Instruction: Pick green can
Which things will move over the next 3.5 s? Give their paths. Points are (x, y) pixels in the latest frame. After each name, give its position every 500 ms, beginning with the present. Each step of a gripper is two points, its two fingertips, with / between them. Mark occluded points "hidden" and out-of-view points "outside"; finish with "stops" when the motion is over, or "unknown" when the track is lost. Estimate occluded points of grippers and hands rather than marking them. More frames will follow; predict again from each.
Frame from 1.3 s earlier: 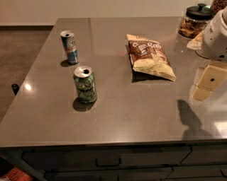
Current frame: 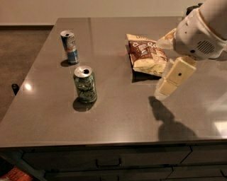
green soda can: (85, 85) (85, 85) (85, 85) (85, 85) (85, 85) (85, 85) (86, 83) (91, 77)
robot gripper: (159, 97)/(157, 44) (131, 93)/(137, 47) (104, 90)/(118, 51) (85, 95)/(103, 56) (71, 95)/(91, 58) (66, 92)/(84, 60) (68, 85)/(76, 69) (72, 76)/(80, 62)

